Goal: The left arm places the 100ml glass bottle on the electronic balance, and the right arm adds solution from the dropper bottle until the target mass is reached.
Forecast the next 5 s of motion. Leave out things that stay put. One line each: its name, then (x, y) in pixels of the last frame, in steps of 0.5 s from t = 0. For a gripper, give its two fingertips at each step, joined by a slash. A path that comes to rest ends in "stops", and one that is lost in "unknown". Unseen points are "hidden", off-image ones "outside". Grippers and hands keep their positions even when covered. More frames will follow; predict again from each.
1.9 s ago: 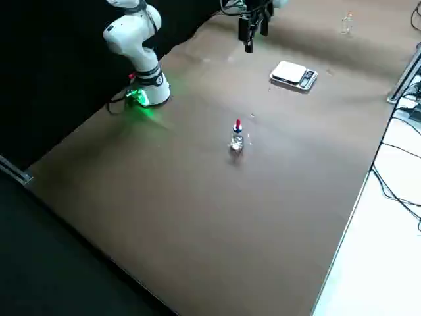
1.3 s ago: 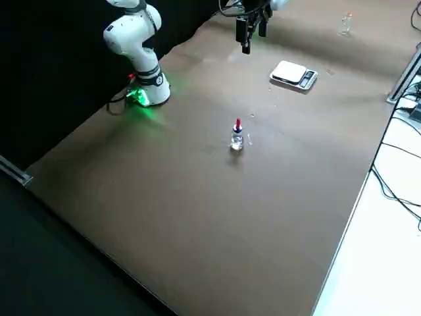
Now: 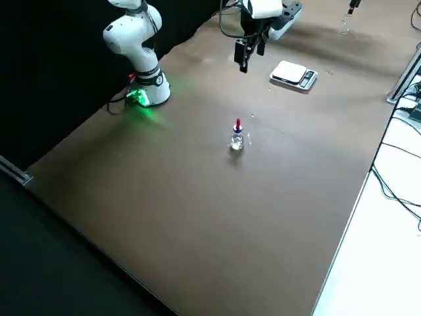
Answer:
clear glass bottle: (347, 24) (347, 24) (347, 24) (347, 24) (352, 22) (347, 25) (331, 36) (314, 46) (304, 52) (297, 57) (293, 60)
robot's left gripper: (351, 11)/(356, 5) (344, 18)/(350, 12) (343, 19)/(349, 13) (344, 19)/(347, 15) (347, 18)/(351, 14) (352, 13)/(356, 9) (334, 16)/(338, 13) (311, 39)/(314, 35) (295, 49)/(300, 46) (291, 52)/(296, 49) (289, 55)/(293, 51)
robot's right gripper: (244, 71)/(259, 55) (246, 90)/(260, 75) (242, 118)/(255, 105) (237, 124)/(247, 114) (234, 126)/(243, 116) (233, 127)/(240, 118) (232, 128)/(239, 120) (233, 128)/(239, 122) stops

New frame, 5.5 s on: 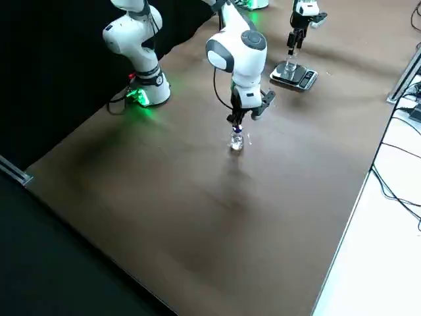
glass dropper with red bulb: (237, 130) (237, 130) (237, 130) (237, 130) (237, 129) (237, 129) (237, 126) (237, 123) (237, 119) (240, 111) (242, 103)
robot's left gripper: (291, 53)/(298, 47) (318, 30)/(323, 25) outside outside outside outside stops
robot's right gripper: (235, 126)/(239, 122) (235, 126)/(238, 123) (236, 125)/(237, 124) (236, 125)/(237, 124) (236, 125)/(237, 124) (236, 124)/(237, 122) (237, 122)/(238, 121) (236, 118)/(238, 116) (236, 113)/(238, 111) (237, 109)/(239, 107) (237, 104)/(239, 102)

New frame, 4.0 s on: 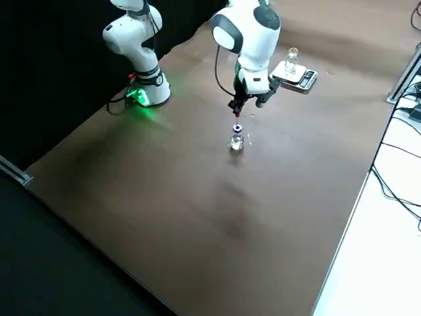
glass dropper with red bulb: (237, 119) (240, 111) (242, 103) (245, 94) (254, 81) (263, 67) (272, 53) (282, 36) (291, 28) (297, 27) (297, 30)
robot's right gripper: (236, 113)/(238, 111) (237, 109)/(239, 107) (237, 104)/(239, 102) (243, 89)/(245, 88) (254, 75)/(256, 73) (263, 62)/(264, 60) (270, 49)/(271, 47) (280, 29)/(282, 27) (289, 17)/(291, 16) (297, 19)/(299, 18) (296, 23)/(298, 21)

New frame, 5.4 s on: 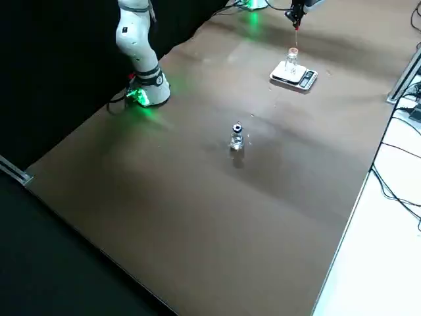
glass dropper with red bulb: (297, 33) (296, 34) (296, 36) (296, 37) (301, 32) (305, 28) (285, 50) (267, 69) (256, 85) (245, 100) (237, 111)
robot's right gripper: (295, 26)/(297, 25) (294, 31)/(296, 30) (294, 32)/(295, 31) (294, 31)/(295, 31) (299, 26)/(300, 26) (305, 19)/(307, 18) (289, 39)/(290, 38) (262, 65)/(263, 65) (242, 89)/(243, 88) (234, 102)/(235, 101) (234, 104)/(235, 103)

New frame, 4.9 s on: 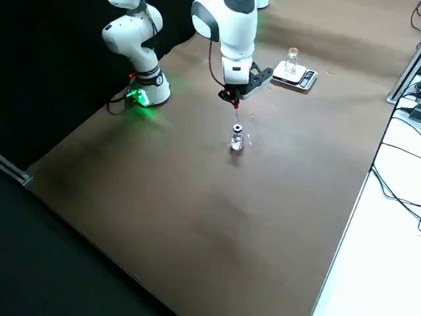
glass dropper with red bulb: (237, 111) (236, 114) (236, 117) (236, 118) stops
robot's right gripper: (235, 103)/(236, 103) (234, 107)/(235, 106) (234, 110)/(235, 109) (233, 111)/(234, 110) (234, 113)/(235, 112) stops

